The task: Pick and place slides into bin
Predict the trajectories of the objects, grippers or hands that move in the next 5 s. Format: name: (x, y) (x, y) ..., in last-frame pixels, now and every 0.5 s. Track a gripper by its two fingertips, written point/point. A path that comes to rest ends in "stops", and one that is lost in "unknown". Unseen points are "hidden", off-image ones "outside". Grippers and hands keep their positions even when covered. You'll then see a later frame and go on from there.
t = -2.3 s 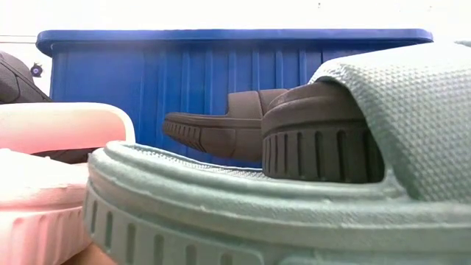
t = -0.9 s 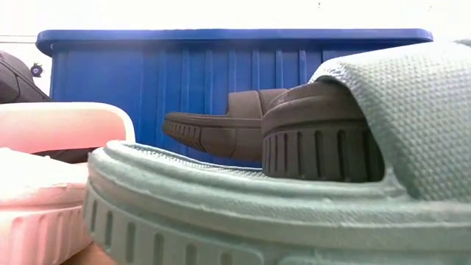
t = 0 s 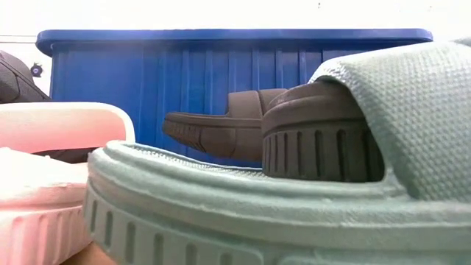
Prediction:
black slide sandal: (26, 110) (26, 110) (26, 110) (26, 110) (25, 109) (22, 98) (18, 46) hidden hidden hidden (228, 7)
left gripper: outside outside outside outside (6, 63)/(1, 81) (5, 60)/(1, 71) outside outside outside outside outside

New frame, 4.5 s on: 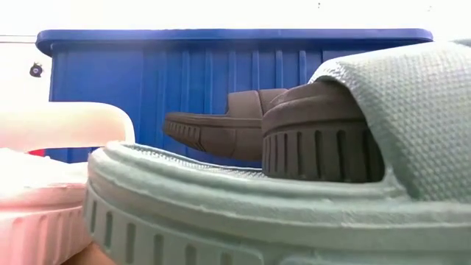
black slide sandal: hidden (228, 7) (234, 10) (246, 11) (259, 12) (270, 16) (276, 19) (274, 22) (266, 26) (261, 26) (247, 26)
left gripper: outside outside (224, 6)/(218, 10) (232, 4)/(226, 7) (250, 2)/(244, 4) (268, 4)/(261, 5) (275, 8)/(268, 9) (274, 12)/(267, 14) (269, 19)/(261, 20) (266, 24)/(258, 24) (257, 24)/(249, 25)

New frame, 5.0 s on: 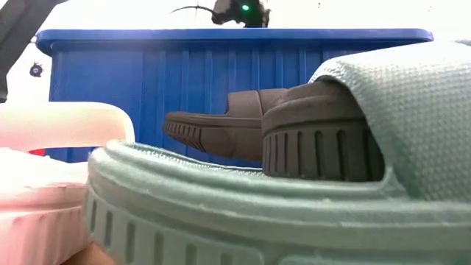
black slide sandal: (247, 26) (208, 27) (194, 28) hidden hidden hidden hidden hidden hidden hidden hidden
left gripper: (257, 24)/(249, 25) (213, 25)/(205, 26) (197, 27)/(190, 28) (183, 32)/(175, 33) (174, 40)/(167, 40) (175, 46)/(168, 47) (181, 57)/(174, 57) (186, 69)/(179, 70) (189, 79)/(181, 80) (189, 87)/(182, 88) (190, 94)/(182, 95)

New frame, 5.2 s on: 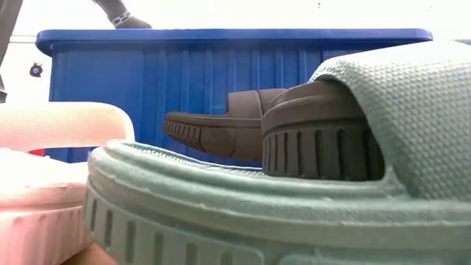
left gripper: (190, 97)/(183, 98) (191, 100)/(182, 101) (198, 102)/(175, 102) (205, 99)/(168, 100) (205, 92)/(168, 93) (205, 84)/(168, 84) (206, 72)/(170, 73) (214, 60)/(178, 62) (224, 49)/(190, 52) (232, 40)/(200, 44) outside

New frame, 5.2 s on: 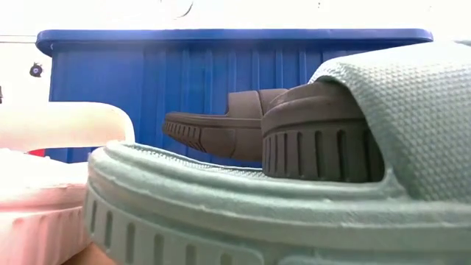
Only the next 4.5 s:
black slide sandal: (249, 127) (249, 127) (249, 127) (249, 127) (249, 127) (249, 127) (249, 127) (249, 127) (249, 127) (237, 130)
right gripper: outside outside outside (288, 3)/(300, 15) (299, 29)/(333, 58) (288, 37)/(328, 63) (285, 41)/(327, 67) (291, 60)/(333, 87) (280, 79)/(325, 109) (263, 86)/(298, 111)

